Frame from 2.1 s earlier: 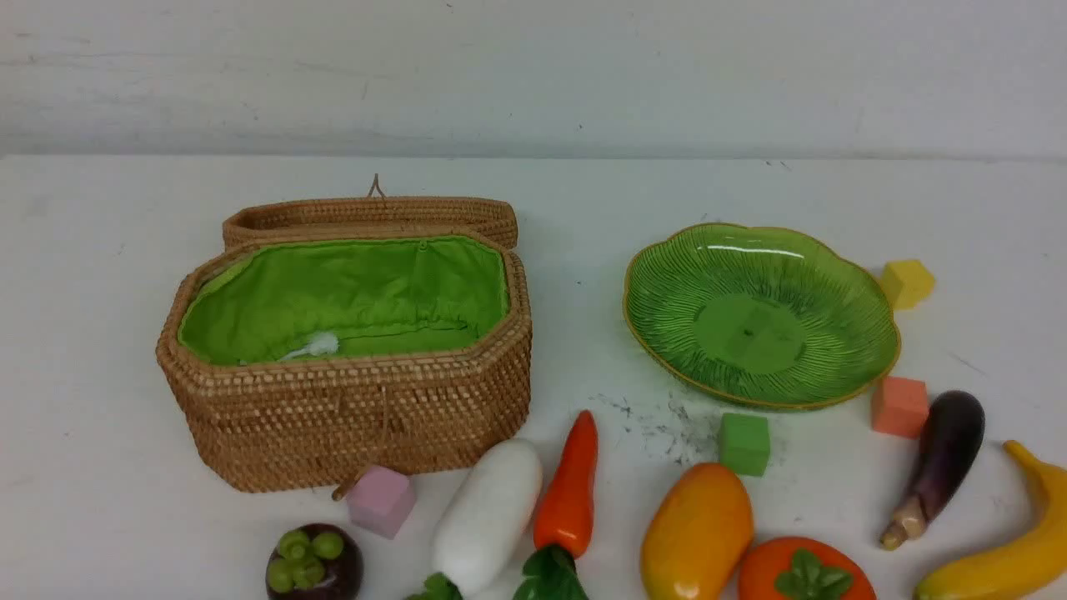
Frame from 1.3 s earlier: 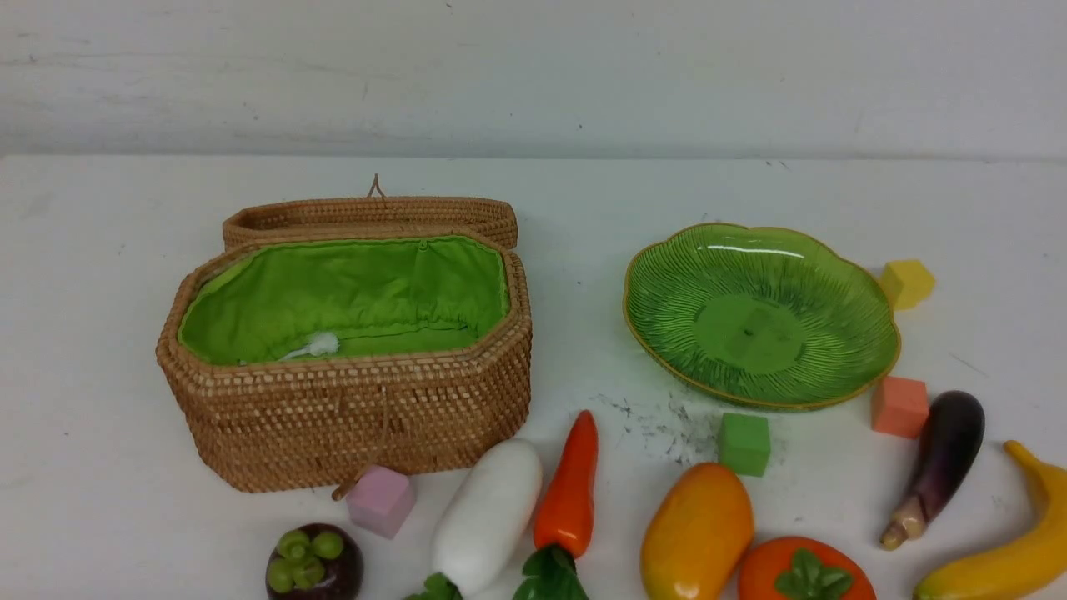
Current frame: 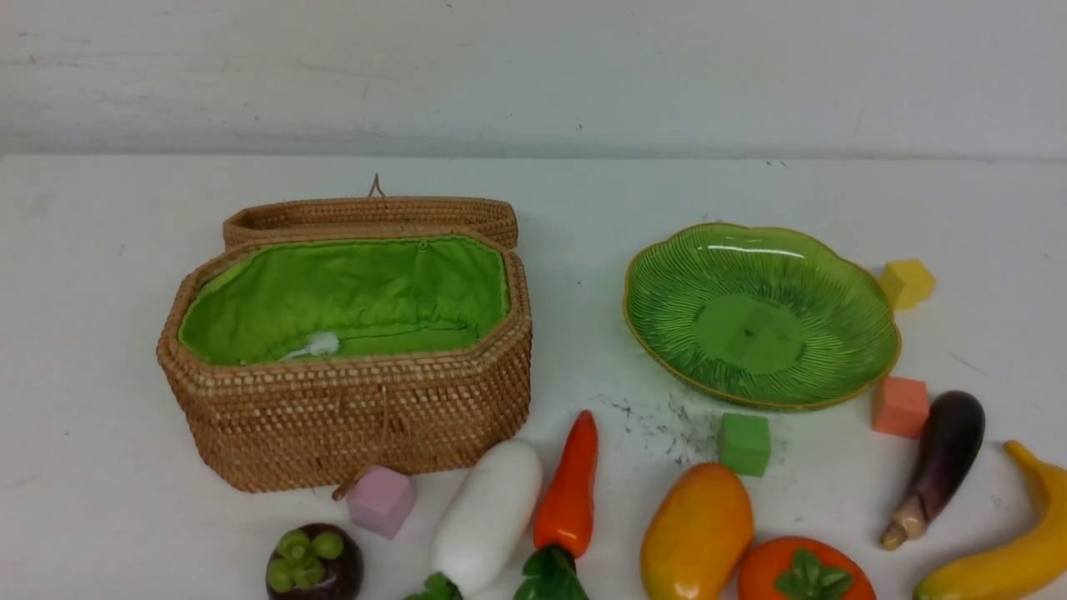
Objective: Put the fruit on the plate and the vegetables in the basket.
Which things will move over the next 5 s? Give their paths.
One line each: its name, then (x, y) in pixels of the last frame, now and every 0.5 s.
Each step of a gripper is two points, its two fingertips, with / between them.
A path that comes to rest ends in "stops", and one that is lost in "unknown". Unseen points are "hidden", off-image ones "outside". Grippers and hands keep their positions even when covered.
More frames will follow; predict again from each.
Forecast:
yellow banana: (1020, 547) (1020, 547) (1020, 547) (1020, 547) (1021, 548) (1022, 549) (1027, 538) (1021, 434) (900, 232) (834, 316) (804, 323)
robot's right gripper: outside outside outside outside outside (1049, 472)/outside (1011, 522)/outside outside (860, 213)/(901, 215) (828, 295)/(866, 297) (876, 246)/(956, 256)

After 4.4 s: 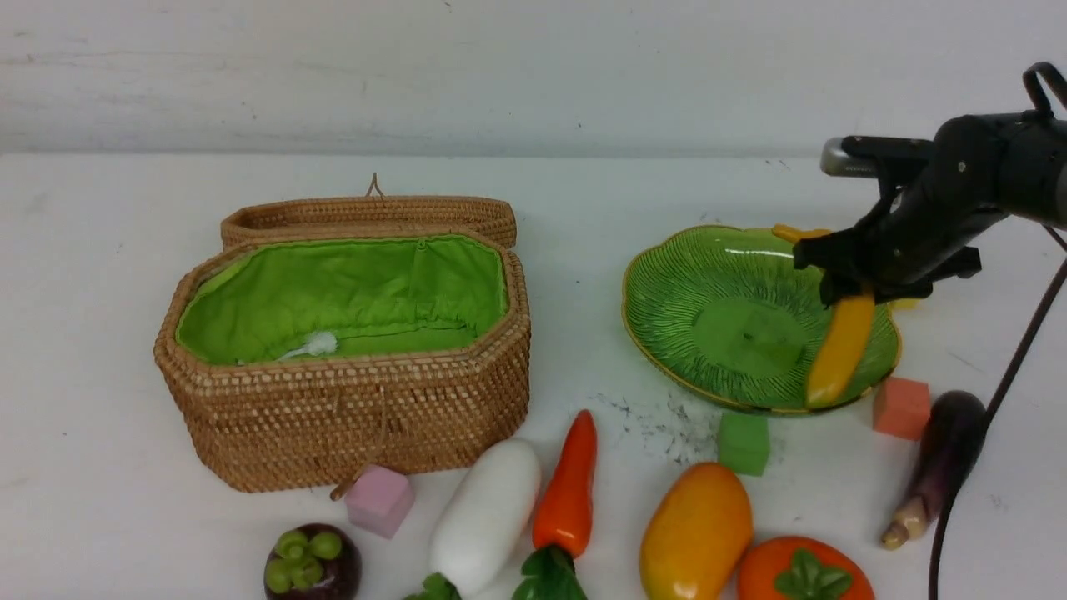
yellow banana: (840, 315) (810, 322) (780, 328) stops
purple eggplant: (940, 463) (940, 463) (940, 463) (919, 332) (898, 200) (690, 228) (434, 296) (365, 329) (343, 352) (333, 362) (333, 362)
robot's right gripper: (825, 293)/(862, 294) (846, 265)/(921, 270) (960, 398)/(1043, 432) (914, 472)/(973, 496) (927, 277)/(977, 297) (437, 198)/(481, 178) (368, 224)/(429, 188) (637, 188)/(706, 150) (755, 469)/(810, 469) (774, 576)/(834, 576) (768, 533)/(827, 533)

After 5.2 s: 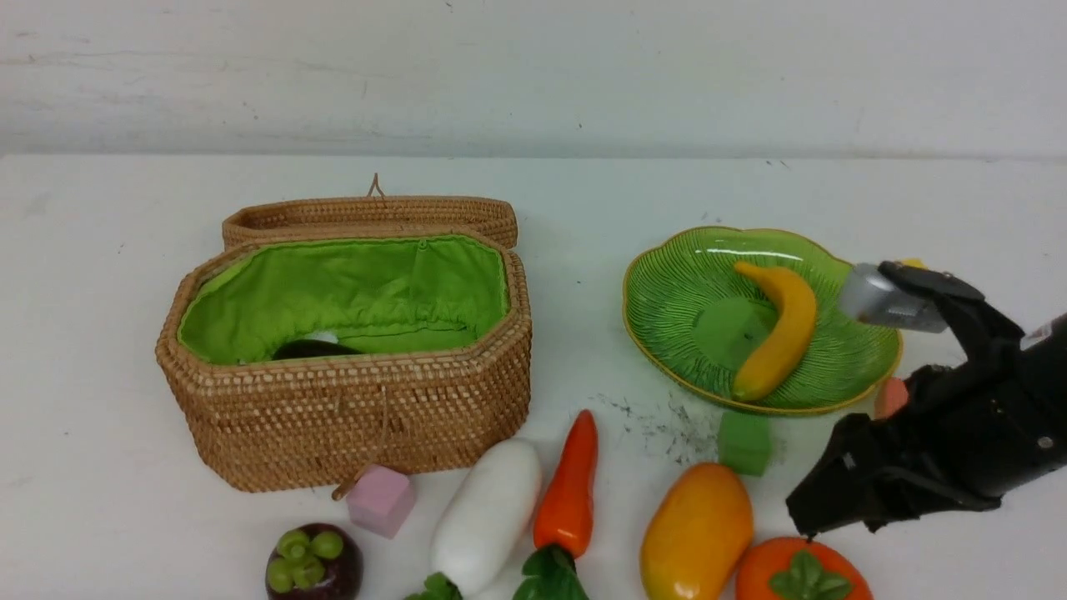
orange persimmon: (804, 583) (788, 586) (777, 587) (783, 577) (815, 552) (847, 527) (771, 284) (722, 273) (718, 280) (706, 285) (699, 285)
robot's right gripper: (786, 511)/(844, 506) (803, 594)/(868, 592) outside outside (774, 597)/outside (838, 521)/(895, 540) (747, 242)/(790, 264) (721, 266)/(759, 290) (690, 276)/(736, 301) (726, 246)/(780, 260) (722, 396)/(796, 414)

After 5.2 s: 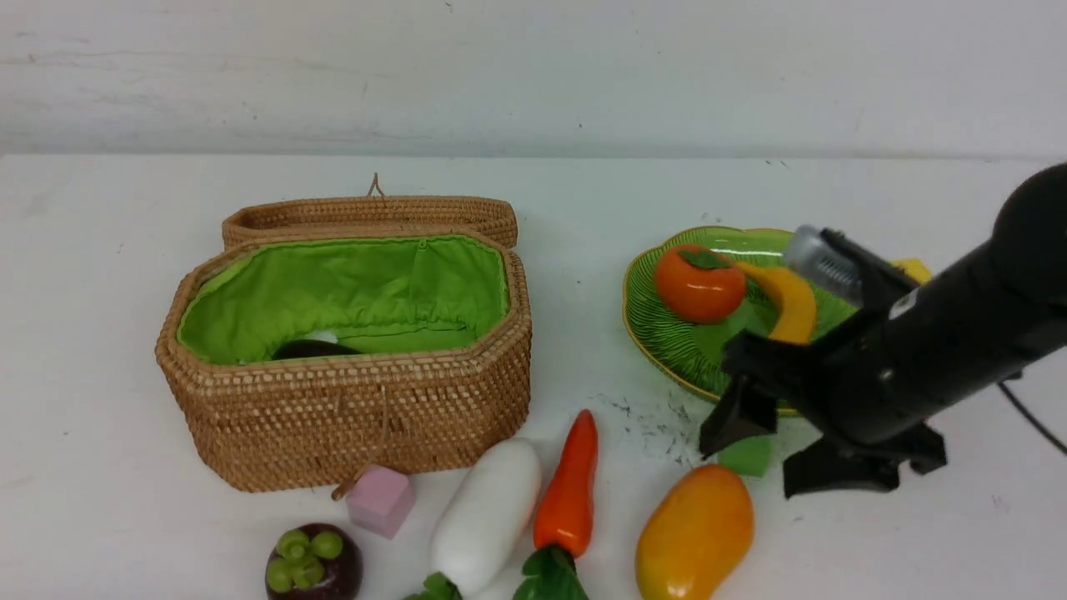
yellow banana: (780, 328) (780, 328) (780, 328) (780, 328) (780, 328) (748, 326) stops
yellow-orange mango: (695, 537) (701, 539) (706, 541) (828, 374) (869, 325) (825, 326) (841, 326) hidden hidden hidden (840, 328)
orange carrot with green leaves: (565, 515) (565, 515) (565, 515) (565, 515) (565, 515) (565, 515) (565, 515) (572, 514) (580, 514) (584, 427) (542, 291)
robot's right gripper: (706, 435)/(781, 470) (650, 512)/(727, 541) (656, 538)/(726, 554) (794, 322)/(859, 350) (825, 311)/(884, 332) (821, 303)/(892, 329) (781, 255)/(851, 267) (532, 475)/(602, 462) (539, 524)/(605, 508) (555, 492)/(603, 478) (537, 322)/(573, 281)

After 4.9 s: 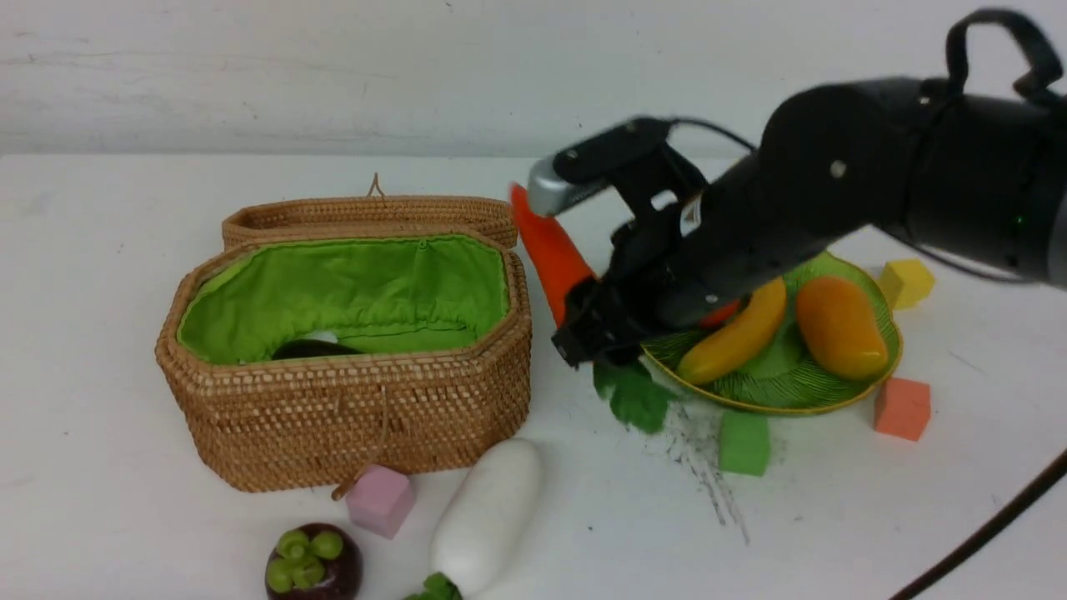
orange carrot with green leaves: (584, 312) (373, 207) (363, 243) (368, 308) (370, 330) stops
robot's right gripper: (560, 347)/(602, 316) (373, 263)/(408, 216) (353, 294)/(397, 242) (349, 244)/(396, 184) (1012, 149)/(1012, 149) outside outside outside outside outside outside

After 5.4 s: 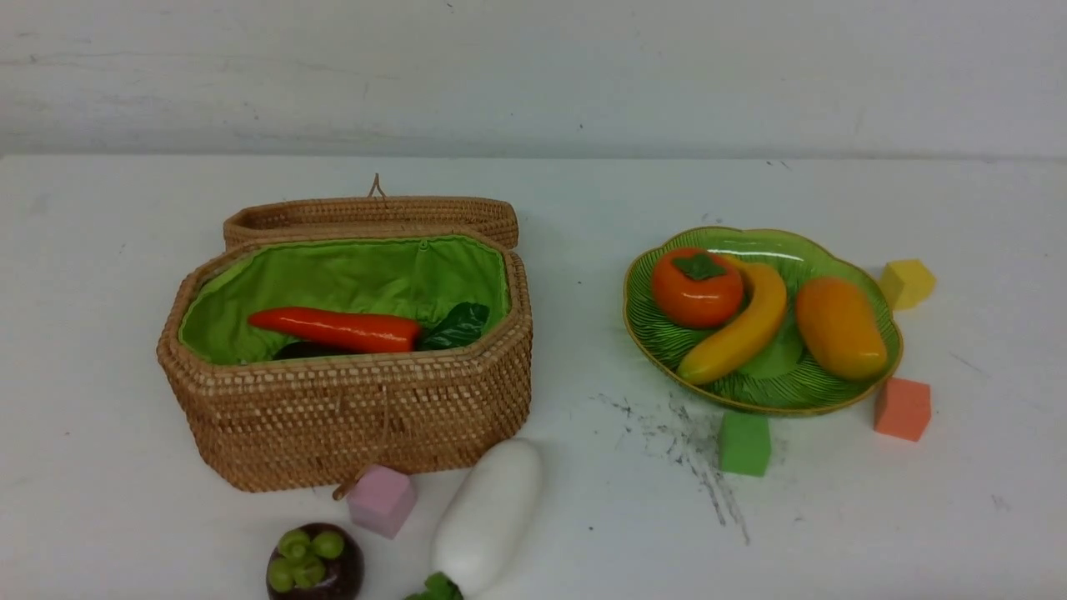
robot's left gripper: outside outside outside outside outside (132, 497)/(172, 493) (231, 563)/(274, 565) (219, 568)/(317, 567) (232, 574)/(327, 579) (273, 546)/(358, 556) (280, 567)/(363, 574)

